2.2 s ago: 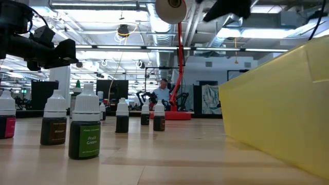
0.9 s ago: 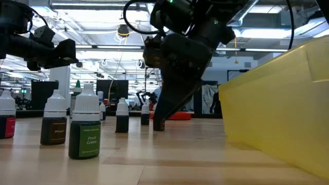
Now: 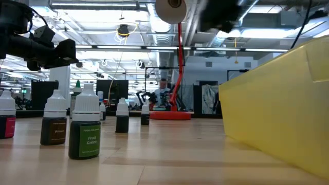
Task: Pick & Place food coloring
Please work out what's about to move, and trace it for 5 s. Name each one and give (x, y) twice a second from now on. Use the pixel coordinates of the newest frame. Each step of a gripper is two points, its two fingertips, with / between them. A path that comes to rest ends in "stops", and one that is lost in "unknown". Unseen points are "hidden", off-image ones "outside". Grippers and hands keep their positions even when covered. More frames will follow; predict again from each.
orange-label food coloring bottle: (207, 18) (260, 55) hidden hidden hidden hidden hidden hidden hidden hidden hidden
robot's right gripper: (207, 23)/(206, 30) (256, 77)/(255, 81) (252, 121)/(253, 122) (255, 123)/(254, 124) (256, 124)/(255, 125) (252, 115)/(250, 119) (253, 68)/(251, 78) (256, 31)/(250, 56) outside outside outside

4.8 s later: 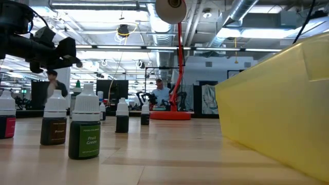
dark bottle with white cap: (145, 114) (145, 114) (145, 114) (145, 114) (145, 114) (145, 114) (145, 114) (147, 111) (157, 97) (168, 83) (196, 53)
robot's left gripper: (73, 64)/(80, 61) (86, 44)/(88, 37) (108, 25)/(111, 19) (139, 55)/(140, 49) (138, 82)/(137, 78) (148, 99)/(146, 99) (151, 99)/(151, 98) (151, 111)/(151, 112) (151, 111)/(151, 111) (165, 95)/(165, 95) (201, 46)/(201, 44)
robot's right gripper: outside outside outside outside (259, 19)/(259, 23) (259, 21)/(260, 24) (259, 21)/(260, 24) stops

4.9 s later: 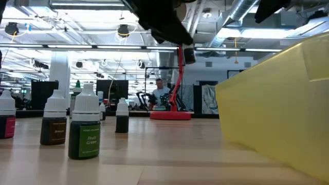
dark bottle with white cap: (189, 52) (225, 58) (247, 62) hidden hidden hidden hidden hidden hidden hidden hidden
yellow plastic bin: (281, 104) (281, 104) (281, 104) (281, 104) (280, 104) (279, 104) (278, 104) (278, 104) (274, 102) (271, 97) (271, 102)
robot's left gripper: (193, 46)/(193, 44) (241, 56)/(242, 55) (262, 57)/(265, 55) (263, 91)/(265, 90) (255, 99)/(257, 99) (255, 99)/(256, 99) (258, 97)/(260, 97) (262, 94)/(264, 94) (271, 114)/(273, 115) (265, 116)/(270, 116) (268, 105)/(277, 103)
robot's right gripper: (257, 19)/(258, 23) (258, 10)/(258, 13) (265, 17)/(264, 22) (266, 28)/(265, 33) (266, 32)/(264, 37) stops

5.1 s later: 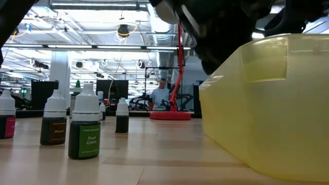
dark bottle with white cap: (122, 116) (122, 116) (122, 116) (122, 116) (123, 116) (148, 83) (186, 63) (220, 71) hidden hidden hidden
robot's left gripper: (263, 95)/(271, 92) (195, 63)/(195, 58) (129, 100)/(126, 99) (130, 112)/(126, 112) (131, 113)/(130, 113) (148, 87)/(148, 87) (191, 49)/(191, 47) (230, 64)/(231, 63) (243, 88)/(245, 88) (244, 100)/(246, 100) (243, 101)/(246, 100)

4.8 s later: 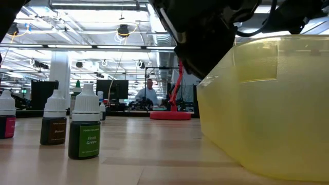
dark bottle with white cap: hidden hidden hidden hidden hidden hidden hidden hidden (113, 79) (147, 85) (204, 94)
robot's left gripper: (244, 101)/(246, 100) (242, 101)/(247, 100) (243, 100)/(247, 99) (210, 61)/(212, 60) (119, 72)/(117, 71) (84, 102)/(80, 102) (89, 110)/(85, 111) (89, 110)/(87, 110) (96, 101)/(95, 101) (147, 59)/(147, 58) (216, 30)/(218, 28)

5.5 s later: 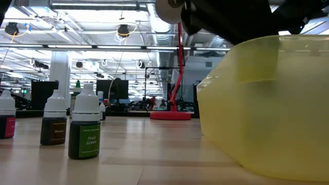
dark bottle with white cap: (261, 103) (256, 123) (251, 130) stops
robot's left gripper: (274, 52)/(279, 50) (265, 95)/(271, 96) (248, 106)/(252, 107) (248, 106)/(252, 107) (246, 106)/(254, 108) (239, 33)/(245, 32) (137, 42)/(133, 43) (48, 63)/(33, 57) (15, 95)/outside (10, 113)/outside (57, 85)/(52, 84)

